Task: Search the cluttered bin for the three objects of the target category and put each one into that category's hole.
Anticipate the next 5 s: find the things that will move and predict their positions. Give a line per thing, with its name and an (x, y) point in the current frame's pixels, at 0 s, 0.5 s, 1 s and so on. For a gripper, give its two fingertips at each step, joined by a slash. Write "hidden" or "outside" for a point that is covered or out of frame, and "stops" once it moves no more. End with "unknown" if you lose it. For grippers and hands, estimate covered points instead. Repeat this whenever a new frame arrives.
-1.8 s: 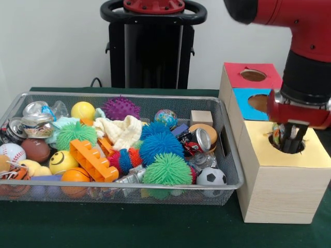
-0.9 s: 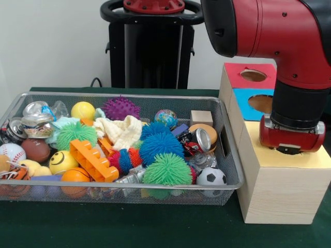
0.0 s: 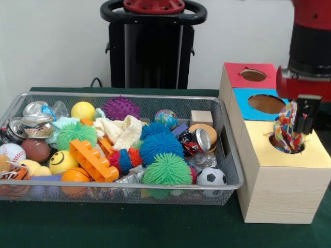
gripper: (299, 131)/(299, 131) (309, 118)/(309, 118) (303, 119)/(303, 119) (294, 111)/(294, 111) (292, 110)/(292, 110) (280, 109)/(280, 109) (274, 109)/(274, 109) (289, 112)/(289, 112) (315, 116)/(315, 116) (317, 130)/(317, 130) (303, 110)/(303, 110)

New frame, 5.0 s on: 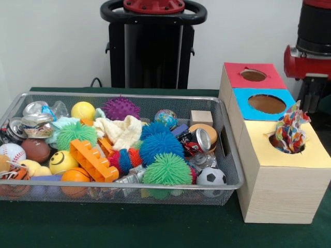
gripper: (303, 110)/(303, 110) (314, 94)/(314, 94) (318, 89)/(318, 89) (312, 92)/(312, 92) (293, 98)/(293, 98) (290, 102)/(290, 102) (289, 103)/(289, 103) (285, 107)/(285, 107) (283, 109)/(283, 109) stops

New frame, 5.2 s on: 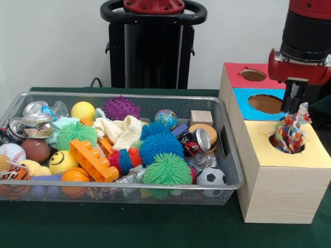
multicolored patterned cloth: (292, 130) (293, 133) (298, 138) (304, 145) (300, 143) (288, 140) (286, 139) (285, 140) stops
gripper: (284, 111)/(284, 111) (290, 118)/(290, 118) (298, 132)/(298, 132) (305, 143)/(305, 143) (300, 141)/(300, 141) (270, 135)/(270, 135) (266, 132)/(266, 132) (264, 134)/(264, 134) (265, 136)/(265, 136) stops

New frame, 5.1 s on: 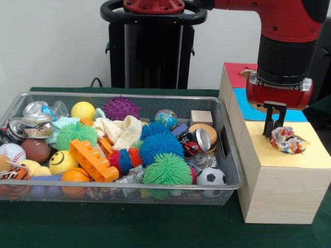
multicolored patterned cloth: (288, 141) (291, 140) (294, 141) (295, 144) hidden hidden hidden hidden hidden hidden hidden
gripper: (267, 136)/(267, 136) (272, 136)/(272, 136) (290, 138)/(290, 138) (283, 154)/(283, 154) (284, 169)/(284, 169) (285, 169)/(285, 169) (294, 129)/(294, 129) (320, 89)/(320, 89) outside outside outside

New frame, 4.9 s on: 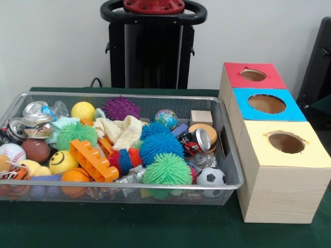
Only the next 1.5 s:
gripper: outside outside (145, 36)/(145, 36) (103, 79)/(103, 79)

